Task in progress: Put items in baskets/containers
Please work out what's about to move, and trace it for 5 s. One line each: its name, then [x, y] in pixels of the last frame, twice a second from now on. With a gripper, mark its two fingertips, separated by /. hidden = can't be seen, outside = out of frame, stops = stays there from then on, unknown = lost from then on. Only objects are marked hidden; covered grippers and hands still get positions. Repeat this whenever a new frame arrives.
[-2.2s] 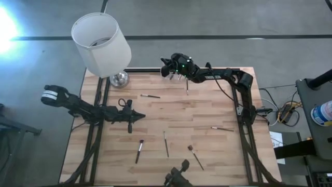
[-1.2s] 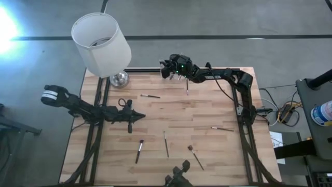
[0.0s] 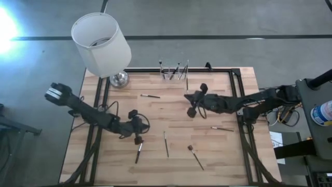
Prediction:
slim black makeup brush: [166, 144] [166, 144] [166, 144] [166, 144] [166, 144] [166, 144] [175, 140] [174, 139] [172, 137] [172, 134] [172, 134]
robot's left gripper: [150, 127]/[150, 127] [147, 110]/[147, 110] [147, 103]/[147, 103] [154, 120]/[154, 121] [164, 130]/[163, 133] [165, 134]/[164, 136] [166, 135]/[165, 137] [161, 135]/[161, 136] [160, 134]/[160, 134] [161, 132]/[161, 132] [162, 131]/[162, 131]
robot's right gripper: [184, 95]/[184, 95] [184, 105]/[184, 105] [182, 107]/[182, 107] [177, 111]/[177, 111] [178, 113]/[178, 113] [179, 115]/[179, 114] [179, 115]/[179, 115] [178, 119]/[178, 119] [181, 134]/[181, 131] [173, 136]/[173, 131] [167, 135]/[167, 131]

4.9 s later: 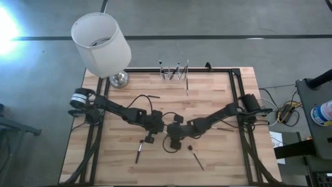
slim black makeup brush: [172, 134] [172, 133] [173, 127] [175, 111] [175, 94] [176, 76] [176, 62] [177, 63] [178, 63] [181, 64] [186, 65]
robot's left gripper: [162, 132]/[162, 132] [161, 132]/[161, 132] [159, 128]/[159, 128] [148, 122]/[148, 122] stops
robot's right gripper: [167, 135]/[168, 130] [167, 133]/[167, 133] [171, 130]/[171, 130] [175, 104]/[175, 104] [179, 68]/[179, 68] [176, 59]/[176, 59] [173, 58]/[173, 58] [174, 59]/[174, 59] [175, 59]/[175, 59] [178, 60]/[178, 60] [186, 61]/[186, 61]

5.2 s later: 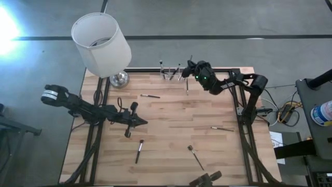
slim black makeup brush: [188, 65] [186, 64] [185, 67] [185, 70] stops
robot's right gripper: [188, 61]/[188, 61] [187, 58]/[188, 58] [185, 60]/[187, 60] [185, 62]/[188, 62] [184, 84]/[184, 84] [199, 113]/[199, 113] [212, 127]/[213, 125] [211, 129]/[212, 125] [213, 131]/[214, 127] [213, 130]/[213, 129] [210, 130]/[211, 130]

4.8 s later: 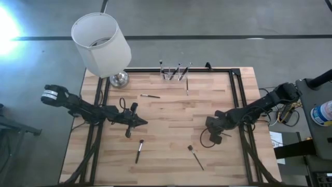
thin silver and black brush: [220, 132] [215, 131] [204, 127] [190, 110] [179, 85] [174, 68] [174, 65] [172, 68] stops
robot's right gripper: [211, 131]/[211, 130] [207, 130]/[207, 130] [199, 121]/[199, 121] [187, 111]/[188, 111] [178, 80]/[179, 80] [174, 61]/[174, 61] [174, 59]/[174, 59] [173, 61]/[173, 61] [173, 65]/[175, 64] [183, 87]/[183, 86] [186, 92]/[189, 91]

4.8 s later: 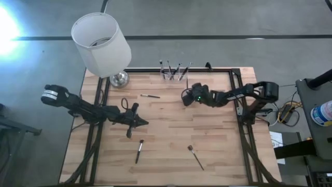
slim black makeup brush: [185, 72] [185, 72] [179, 73] [171, 76] [171, 76] [171, 76] [171, 76] [171, 74] [176, 71] [180, 69] [180, 69]
thin silver and black brush: [171, 70] [171, 70] [165, 71] [157, 71] [157, 71] [157, 71] [157, 71] [157, 71] [162, 70] [165, 69] [166, 69]
fine-tipped makeup brush: [187, 86] [187, 86] [187, 90] [183, 99] [175, 107] [168, 112] [163, 115] [159, 117] stops
clear acrylic brush holder: [174, 74] [174, 74] [168, 75] [160, 76] [160, 76] [160, 76] [160, 76] [161, 75] [165, 74] [169, 74] [170, 74]
round-tipped makeup brush: [162, 70] [162, 70] [157, 70] [149, 70] [149, 70] [149, 70] [149, 70] [150, 70] [154, 70] [157, 70] [158, 70]
robot's right gripper: [186, 92]/[188, 91] [186, 94]/[189, 92] [189, 95]/[189, 94] [191, 103]/[191, 103] [177, 94]/[177, 94] [173, 78]/[174, 77] [171, 75]/[171, 75] [171, 73]/[171, 73] [176, 72]/[176, 72] [181, 70]/[181, 70] [183, 68]/[183, 68]

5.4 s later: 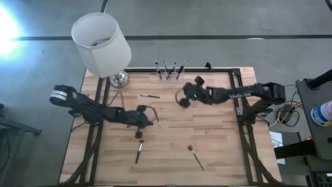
robot's left gripper: [153, 124]/[153, 124] [161, 127]/[161, 127] [163, 122]/[163, 122] [165, 120]/[165, 121] [169, 123]/[169, 123] [169, 122]/[168, 124] [167, 119]/[166, 121] [167, 121]/[167, 123] [167, 122]/[167, 122] [170, 117]/[170, 117] [158, 105]/[158, 105]
robot's right gripper: [183, 87]/[183, 87] [189, 100]/[189, 100] [189, 101]/[189, 101] [189, 102]/[189, 102] [188, 103]/[188, 103] [188, 104]/[188, 104] [188, 104]/[188, 104] [189, 104]/[189, 104] [189, 104]/[189, 104] [189, 104]/[189, 104] [182, 108]/[182, 108]

